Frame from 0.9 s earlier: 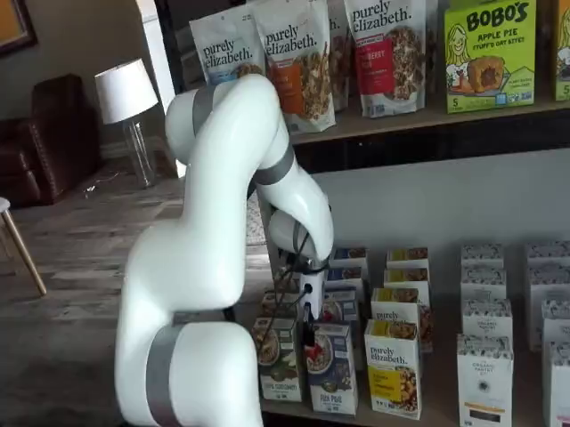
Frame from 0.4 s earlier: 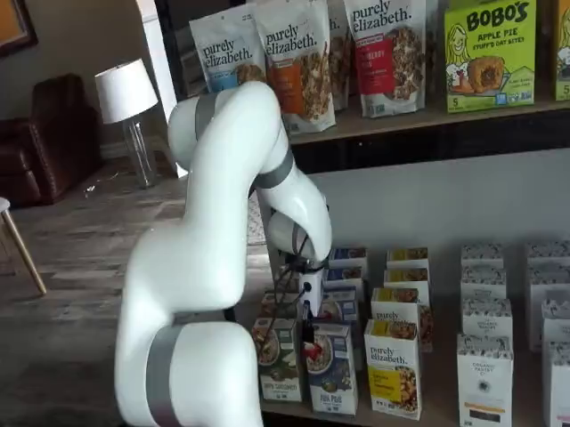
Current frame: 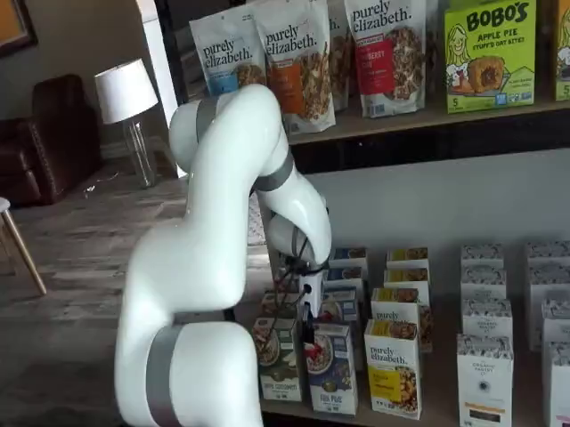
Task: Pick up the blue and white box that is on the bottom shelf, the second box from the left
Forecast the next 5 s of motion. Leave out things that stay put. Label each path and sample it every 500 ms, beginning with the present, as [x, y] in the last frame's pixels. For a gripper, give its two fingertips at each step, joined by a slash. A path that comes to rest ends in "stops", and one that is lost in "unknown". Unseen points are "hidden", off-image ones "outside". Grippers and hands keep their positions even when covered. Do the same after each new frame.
gripper: [309, 339]/[315, 312] [305, 338]/[312, 312] [310, 337]/[316, 309] [314, 337]/[320, 310] [318, 340]/[324, 313] [320, 346]/[326, 320] [322, 351]/[328, 326] [324, 353]/[329, 331] [325, 352]/[329, 333] stops

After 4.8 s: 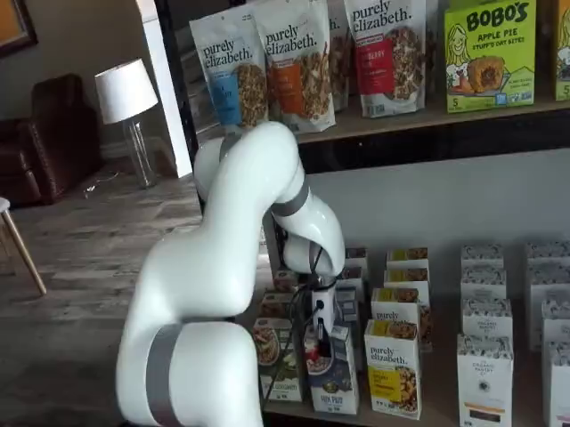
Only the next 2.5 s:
blue and white Flax Plus box: [331, 370] [325, 375] [319, 379] [313, 383] [307, 386] [298, 373]
gripper: [325, 349]/[328, 336] [321, 351]/[324, 338] [313, 356]/[317, 343] [306, 363]/[310, 348] [300, 365]/[304, 350] [290, 351]/[295, 336]

